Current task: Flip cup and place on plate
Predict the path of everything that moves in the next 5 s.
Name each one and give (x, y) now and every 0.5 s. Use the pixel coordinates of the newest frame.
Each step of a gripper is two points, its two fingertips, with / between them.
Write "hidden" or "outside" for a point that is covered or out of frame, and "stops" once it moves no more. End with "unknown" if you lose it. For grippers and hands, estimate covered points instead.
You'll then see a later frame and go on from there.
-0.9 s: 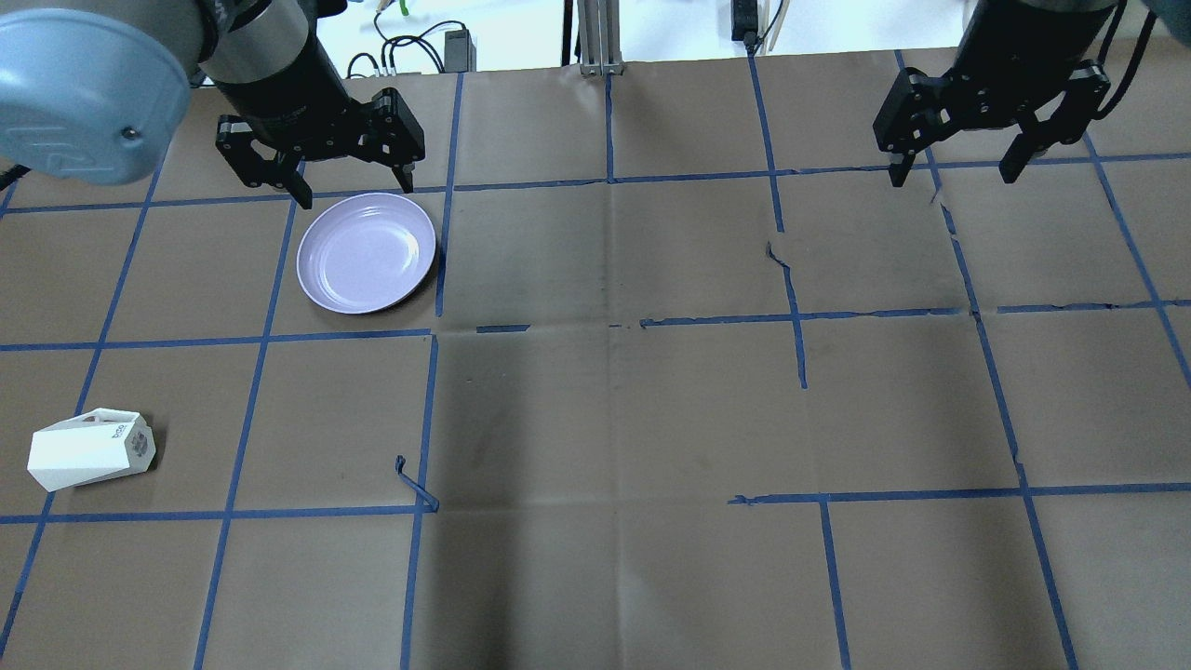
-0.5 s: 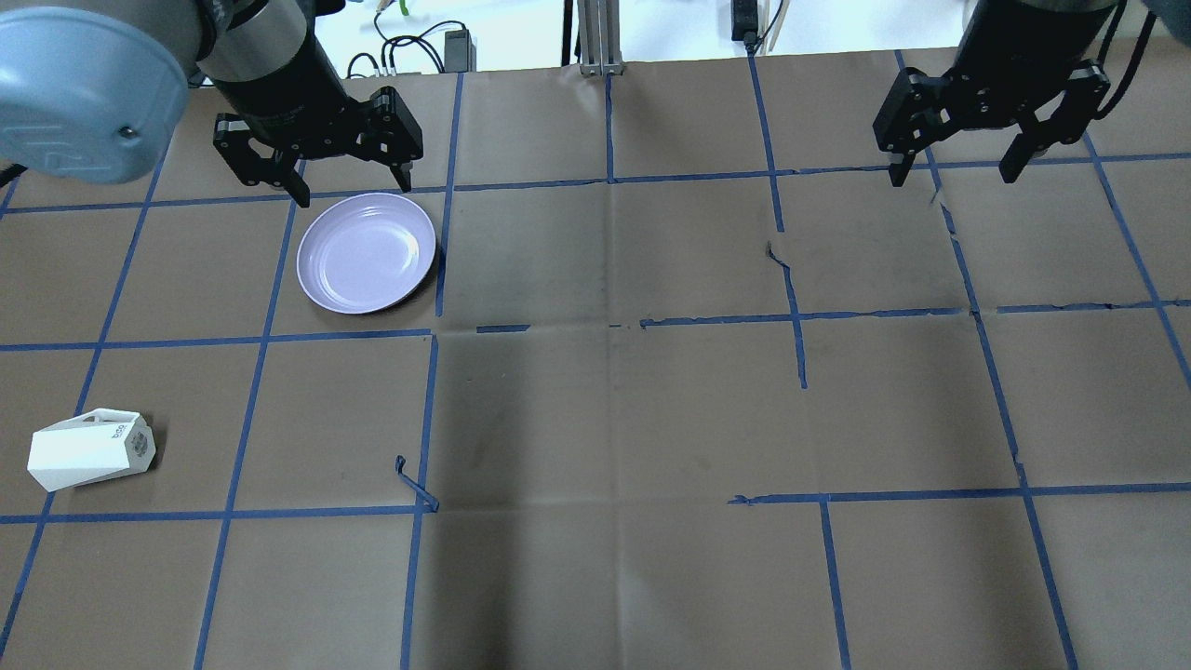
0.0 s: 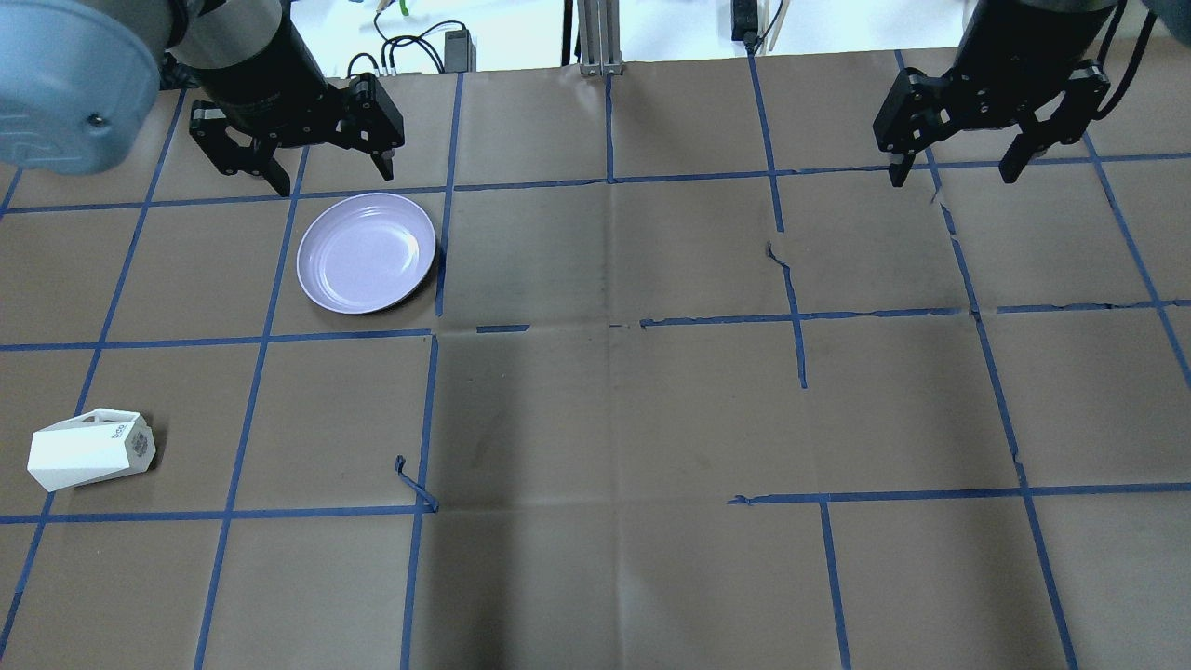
white faceted cup: (91, 448) (91, 448) (91, 448) (91, 448) (91, 448) (91, 448) (91, 448) (91, 448) (85, 447) (57, 430) (20, 384)
robot's left gripper: (290, 188)/(384, 173) (119, 195)/(217, 184) outside outside outside outside (44, 442)/(20, 415) (66, 446)/(35, 418) (69, 438)/(56, 427) (25, 415)/(24, 414) outside

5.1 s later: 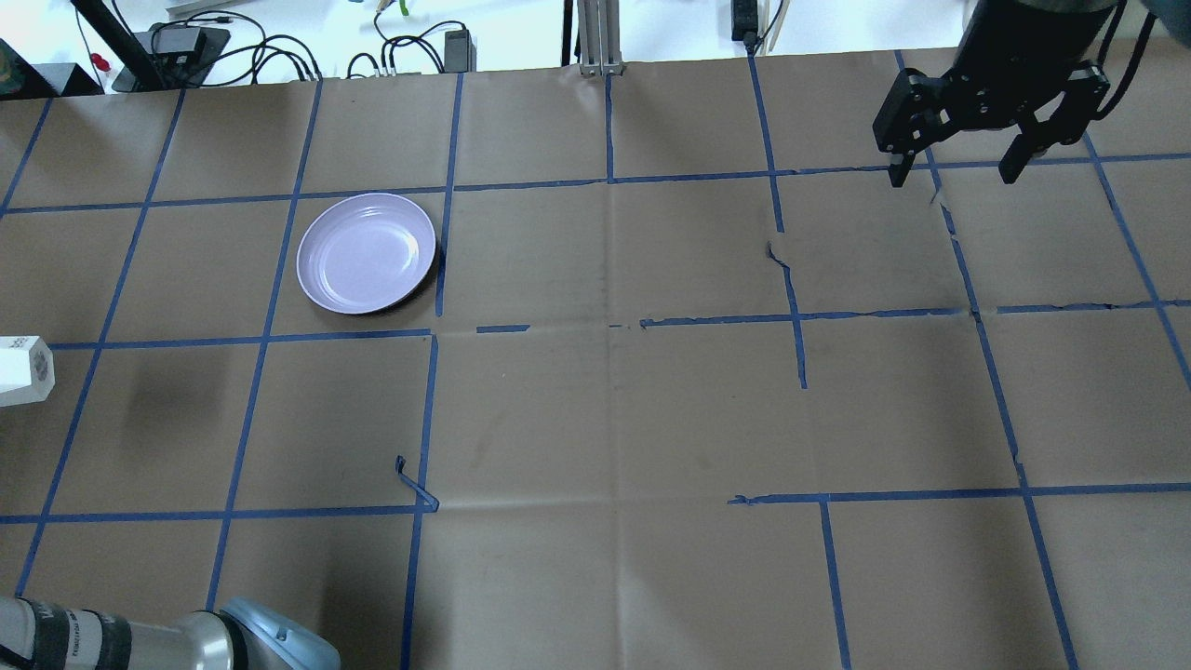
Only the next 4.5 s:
white faceted cup: (9, 370) (83, 300) (156, 229) (230, 172) (301, 189) (337, 215) (352, 227) stops
robot's left gripper: outside (13, 247)/(14, 245) (176, 169)/(179, 168) (285, 151)/(288, 152) (330, 176)/(333, 176) (365, 205)/(367, 206) (370, 217)/(379, 219) (313, 192)/(367, 205) (304, 195)/(387, 202) (310, 224)/(405, 228)

